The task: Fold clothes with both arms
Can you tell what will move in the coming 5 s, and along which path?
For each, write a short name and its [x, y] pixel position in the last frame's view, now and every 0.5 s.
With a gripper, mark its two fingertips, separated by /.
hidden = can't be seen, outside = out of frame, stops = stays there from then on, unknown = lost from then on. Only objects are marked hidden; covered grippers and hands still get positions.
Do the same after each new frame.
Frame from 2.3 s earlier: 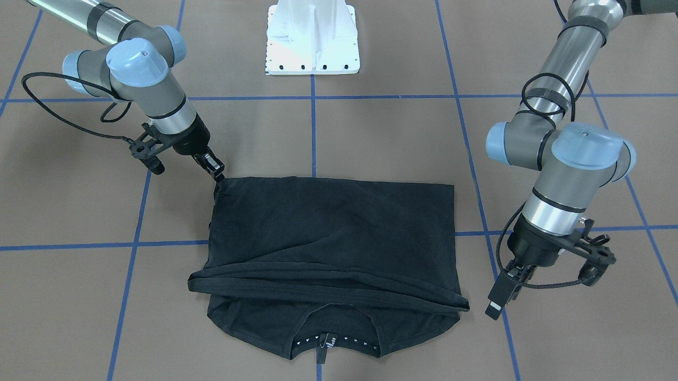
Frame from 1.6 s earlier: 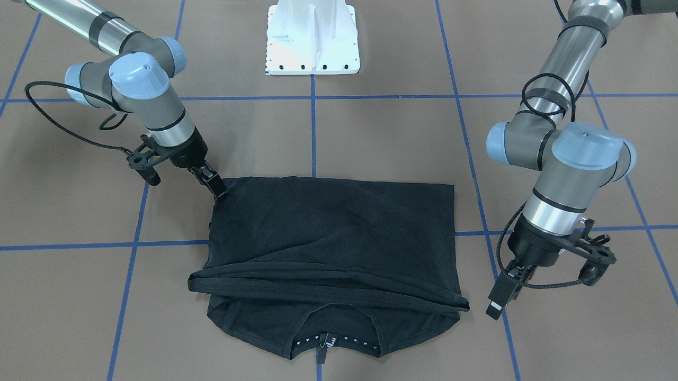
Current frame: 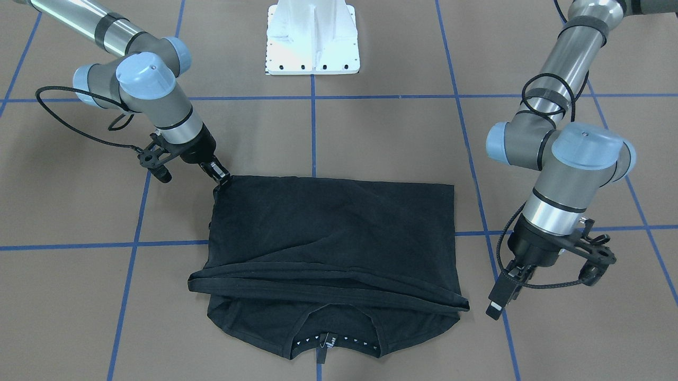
black T-shirt: [332, 261] [315, 232] [302, 202] [299, 173] [299, 173] [299, 173] [299, 173] [299, 173] [299, 173] [300, 174] [305, 185]
robot's left gripper: [509, 298]/[492, 316] [509, 298]/[491, 315] [498, 292]/[480, 309] [474, 266]/[456, 282] [458, 204]/[439, 211] [439, 167]/[418, 173] [428, 155]/[407, 163] [431, 162]/[412, 171] [426, 168]/[411, 175] [421, 171]/[412, 176] [418, 178]/[418, 178]
robot's right gripper: [226, 187]/[225, 186] [215, 154]/[214, 154] [241, 93]/[240, 92] [264, 59]/[251, 53] [259, 86]/[234, 73] [239, 130]/[217, 115] [233, 155]/[211, 140] [232, 160]/[211, 144] [229, 170]/[208, 155] stops

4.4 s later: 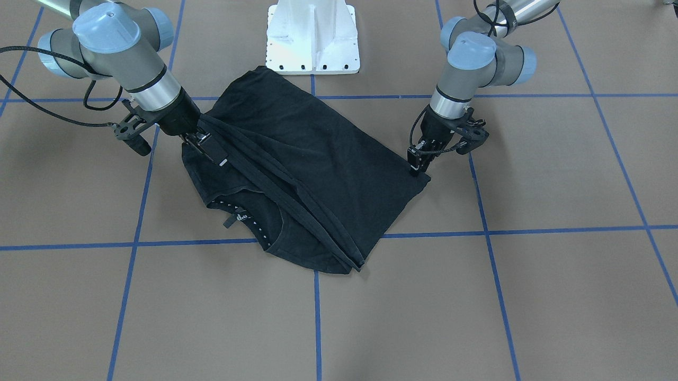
black T-shirt: [299, 173] [304, 183] [310, 194] [312, 208] [313, 224] [314, 237] [314, 237] [314, 237] [311, 234] [307, 228] [303, 222]
robot's left gripper: [422, 171]/[412, 176] [417, 176]/[417, 176] [421, 217]/[421, 217] [395, 306]/[395, 306] [395, 341]/[376, 342] [466, 301]/[429, 300] [497, 271]/[462, 269] [500, 268]/[465, 265] [499, 267]/[465, 265] stops
robot's right gripper: [228, 171]/[207, 156] [229, 171]/[207, 156] [229, 170]/[208, 156] [229, 171]/[208, 156] [239, 171]/[216, 157] [295, 144]/[265, 132] [304, 121]/[274, 121] [294, 123]/[275, 126] [294, 122]/[276, 125] [282, 125]/[281, 125] [249, 111]/[249, 111]

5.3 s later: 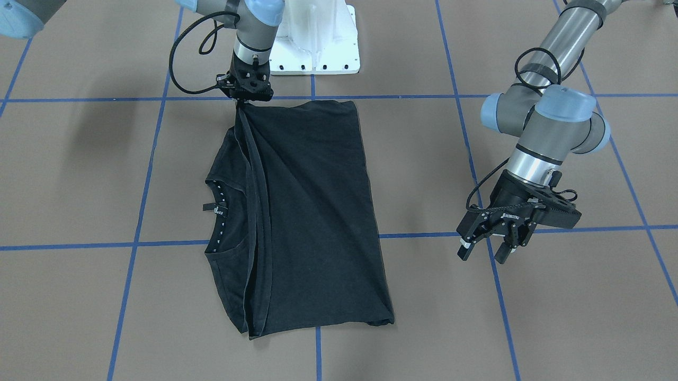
robot's right gripper: [239, 108]/[238, 108] [239, 118]/[221, 115] [253, 131]/[216, 127] [273, 159]/[236, 155] [269, 166]/[232, 163] [264, 171]/[227, 168] [266, 173]/[229, 170] [271, 170]/[235, 167] [267, 172]/[230, 170] [261, 174]/[225, 172] [252, 169]/[215, 168]

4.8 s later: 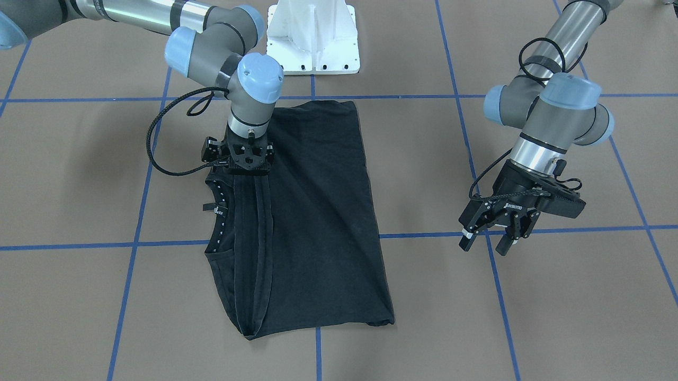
robot's right gripper: [253, 172]/[216, 170] [259, 165]/[222, 163] [269, 166]/[233, 163] [267, 169]/[231, 166] [266, 171]/[230, 168] [267, 170]/[231, 167] [266, 170]/[230, 167] [258, 175]/[221, 172] [258, 169]/[221, 166] [260, 136]/[231, 135] [251, 134]/[237, 133]

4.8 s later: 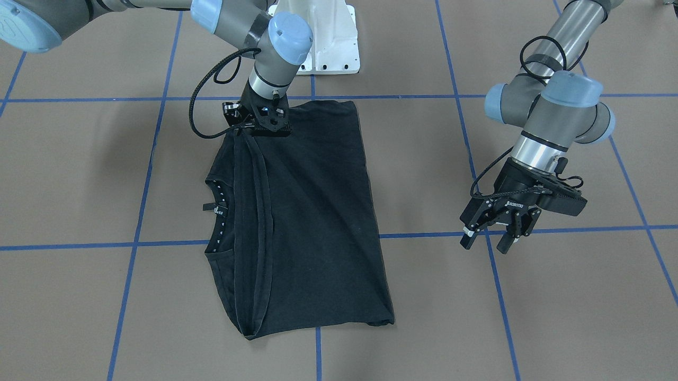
black T-shirt: [301, 219] [301, 219] [301, 219] [301, 219] [301, 219] [301, 219] [298, 217] [289, 209] stops
robot's right gripper: [253, 134]/[236, 133] [254, 132]/[237, 131] [252, 128]/[236, 129] [251, 127]/[236, 129] [247, 127]/[237, 129] [240, 129]/[240, 129] [225, 127]/[225, 127] [213, 116]/[213, 116] [220, 121]/[200, 120] [237, 160]/[199, 158] [249, 200]/[210, 199]

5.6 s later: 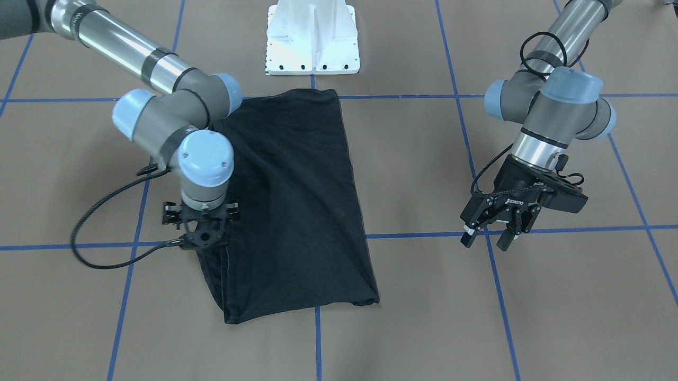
robot's left gripper: [499, 249]/[466, 245] [498, 248]/[464, 244] [487, 240]/[454, 236] [479, 234]/[448, 229] [475, 232]/[444, 227] [477, 231]/[446, 227] [477, 231]/[447, 226] stops
robot's right gripper: [224, 222]/[183, 225] [203, 204]/[160, 204] [235, 172]/[204, 153] [228, 147]/[212, 125] [227, 118]/[213, 97] [228, 116]/[215, 96] [223, 123]/[211, 105] [221, 128]/[209, 110] [220, 131]/[209, 114] [222, 129]/[212, 115] [222, 122]/[217, 116]

